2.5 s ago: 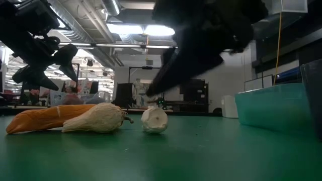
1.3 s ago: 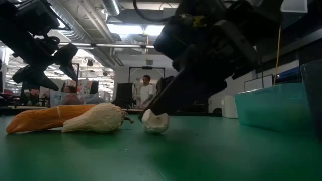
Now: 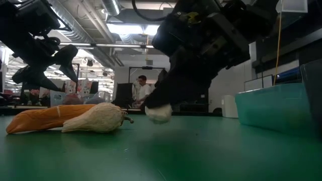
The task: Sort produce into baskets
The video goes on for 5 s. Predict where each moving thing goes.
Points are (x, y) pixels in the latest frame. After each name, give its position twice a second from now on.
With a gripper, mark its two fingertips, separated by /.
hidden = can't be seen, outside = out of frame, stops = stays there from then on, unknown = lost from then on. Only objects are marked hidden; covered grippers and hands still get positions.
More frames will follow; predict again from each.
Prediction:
small white garlic bulb: (158, 112) (184, 92) (209, 73) (235, 80) hidden hidden hidden hidden hidden hidden hidden
robot's right gripper: (146, 87)/(143, 93) (163, 65)/(161, 69) (199, 63)/(199, 65) (231, 74)/(233, 74) (248, 89)/(250, 89) (246, 89)/(252, 88) (221, 54)/(224, 63) (196, 13)/(189, 27) (135, 5)/(132, 17) (75, 1)/(76, 20) (61, 61)/(64, 72)

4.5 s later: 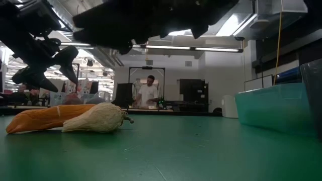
long orange pepper: (64, 118) (64, 118) (84, 116) (81, 116) (86, 115) (96, 94) (139, 54) (202, 19) (262, 12) (288, 45) (300, 63)
robot's right gripper: (75, 1)/(76, 20) (61, 61)/(64, 72) (77, 96)/(80, 100) (81, 111)/(84, 113) (83, 112)/(84, 113) (90, 84)/(91, 87) (133, 49)/(131, 52) (199, 10)/(194, 16) outside/(256, 3) (280, 34)/(282, 40) outside

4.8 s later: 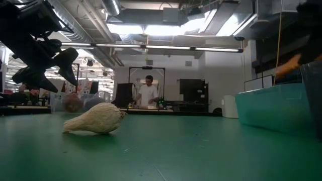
robot's right gripper: (302, 50)/(306, 55) outside outside outside outside (288, 27)/(294, 30) (229, 9)/(230, 14) outside outside/(124, 10) (93, 36)/(102, 57) (67, 58)/(78, 83)

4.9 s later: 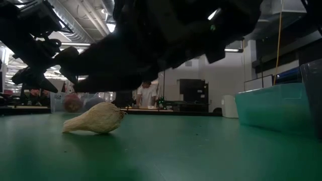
large cream garlic bulb: (97, 119) (93, 119) (90, 118) (89, 113) (104, 99) (152, 61) (200, 27) (246, 20) (256, 49) (258, 76) hidden
robot's right gripper: (66, 48)/(78, 73) (75, 93)/(84, 108) (79, 108)/(89, 116) (87, 117)/(91, 119) (93, 87)/(96, 92) (132, 40)/(131, 46) (190, 28)/(189, 31) (235, 19)/(236, 22) (245, 45)/(251, 46) (249, 77)/(255, 78) (249, 89)/(256, 89)

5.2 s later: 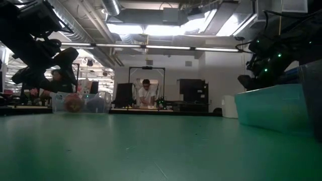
robot's left gripper: (58, 91)/(77, 85) (58, 91)/(77, 85) (58, 91)/(77, 85) (71, 83)/(87, 75) (93, 54)/(101, 42) (101, 32)/(103, 18) (84, 39)/(86, 22) (81, 58)/(86, 44) (85, 46)/(76, 28) (84, 48)/(79, 32) (84, 50)/(82, 36)
robot's right gripper: (249, 93)/(256, 92) (247, 93)/(258, 93) (239, 81)/(248, 83) (238, 40)/(243, 47) (261, 8)/(258, 21) (261, 11)/(253, 24) (260, 17)/(250, 30) (256, 35)/(248, 46) (287, 20)/(264, 36) (273, 26)/(258, 40) (283, 27)/(263, 38)

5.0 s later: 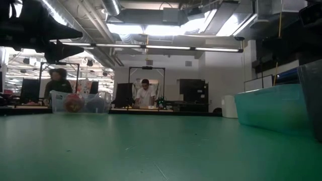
robot's left gripper: (84, 50)/(82, 36) (82, 44)/(70, 23) (75, 38)/(48, 17) (79, 30)/(56, 11) (83, 35)/(62, 17) (82, 32)/(61, 17) (83, 32)/(62, 19) (83, 33)/(63, 21) (83, 42)/(62, 32) stops
robot's right gripper: (283, 27)/(263, 38) (283, 28)/(263, 38) (281, 28)/(262, 38) (282, 28)/(262, 38) (280, 29)/(262, 39) (272, 32)/(258, 40) (289, 26)/(266, 36) (269, 35)/(254, 43) stops

